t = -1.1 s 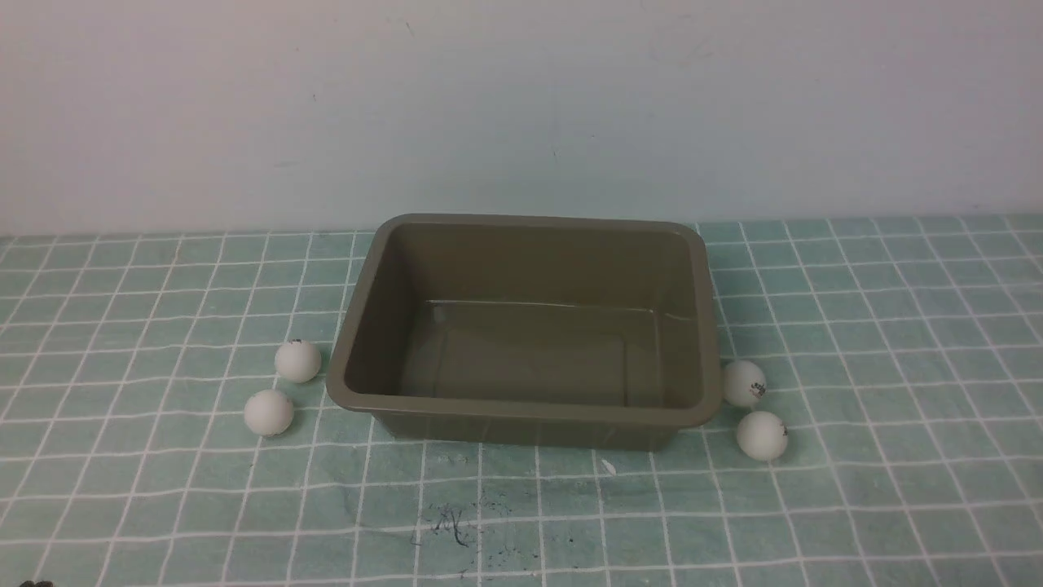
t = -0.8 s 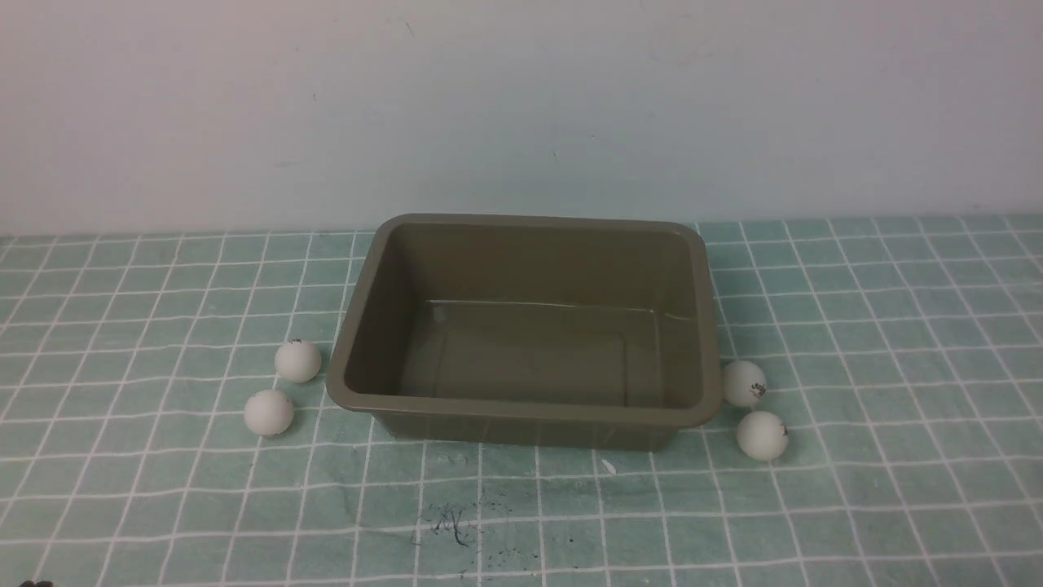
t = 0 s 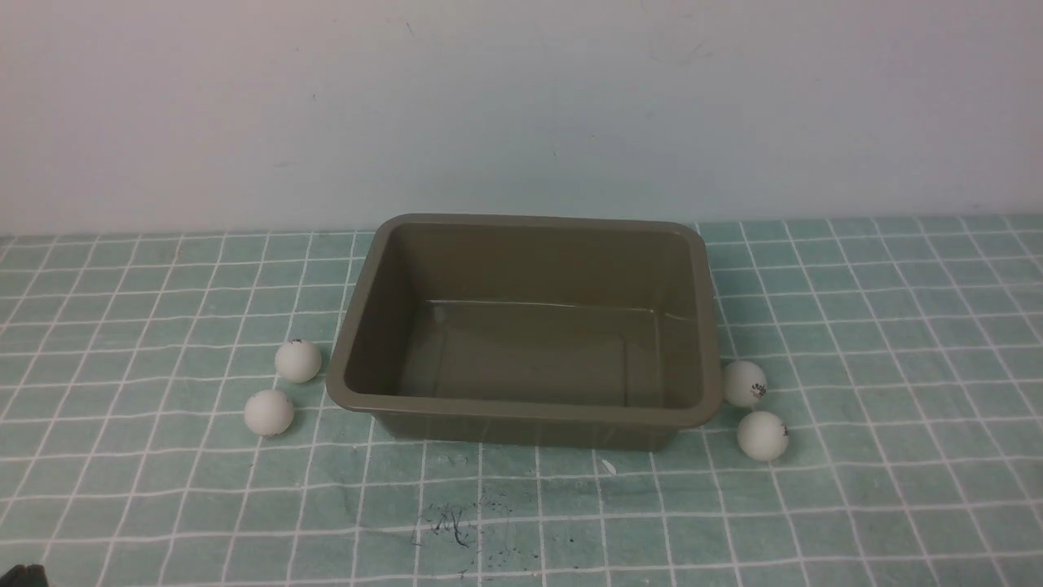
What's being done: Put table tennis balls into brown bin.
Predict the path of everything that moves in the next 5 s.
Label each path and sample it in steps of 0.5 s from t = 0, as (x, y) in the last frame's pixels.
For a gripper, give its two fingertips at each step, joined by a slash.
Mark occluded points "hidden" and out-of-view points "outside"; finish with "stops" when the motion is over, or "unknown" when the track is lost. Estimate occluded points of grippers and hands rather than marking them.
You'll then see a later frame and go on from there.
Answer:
white table tennis ball: (269, 413) (269, 413) (269, 413) (269, 413) (263, 411) hidden hidden (404, 364) (408, 361) (412, 358) (415, 355)
white table tennis ball: (297, 360) (297, 360) (297, 360) (297, 360) (297, 360) (297, 360) (297, 360) (297, 360) (335, 335) (375, 307) (438, 300)
white table tennis ball: (761, 435) (761, 435) (761, 435) (761, 435) (761, 435) (761, 435) (775, 437) (657, 297) (573, 291) (491, 296) (421, 299)
robot's left gripper: outside outside (175, 394)/(175, 394) (232, 405)/(235, 405) (229, 412)/(290, 412) (246, 394)/(284, 394) (359, 319)/(397, 326) (290, 238)/(323, 237) (269, 328)/(307, 330) (259, 293)/(296, 296) (414, 281)/(452, 290)
robot's right gripper: outside outside outside (1039, 367)/outside (883, 389)/(953, 386) (768, 431)/(832, 423) (744, 445)/(784, 441) (639, 271)/(682, 263) (844, 209)/(897, 195) (807, 322)/(857, 323) (730, 393)/(768, 391)

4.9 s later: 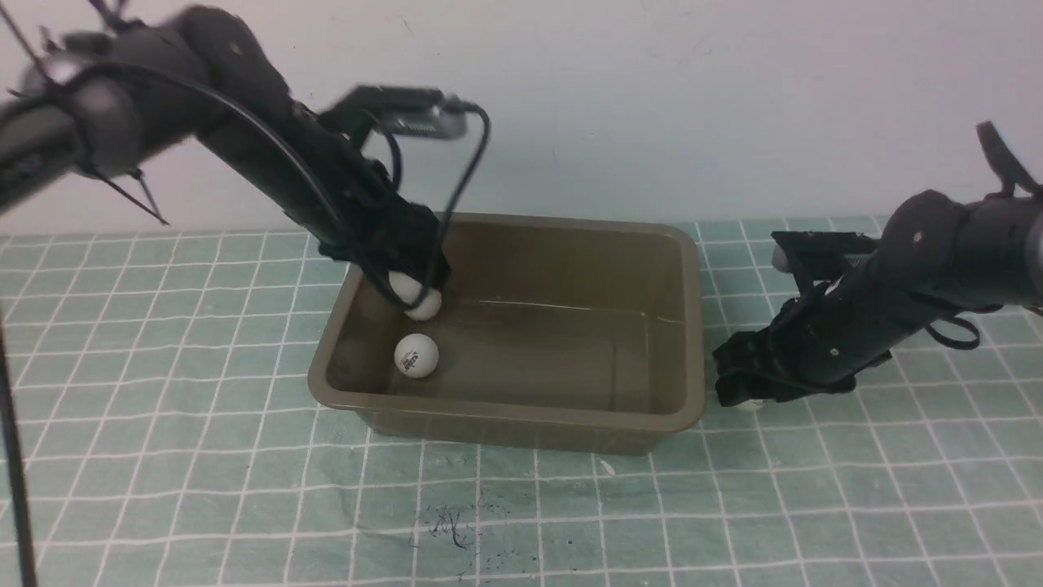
white table tennis ball: (411, 284) (575, 369) (562, 327) (509, 306) (505, 307) (505, 308) stops
white table tennis ball: (748, 388) hidden (637, 387) (636, 396) (636, 395) (636, 377) (626, 341) (626, 348) (627, 356) stops
robot's left gripper: (407, 270)/(441, 278) (270, 169)/(274, 170) (181, 256)/(181, 256) (161, 241)/(161, 241) (101, 200)/(101, 200) outside outside outside outside stops
robot's right gripper: (725, 393)/(771, 391) (731, 259)/(772, 256) (650, 189)/(709, 173) outside outside outside outside outside stops

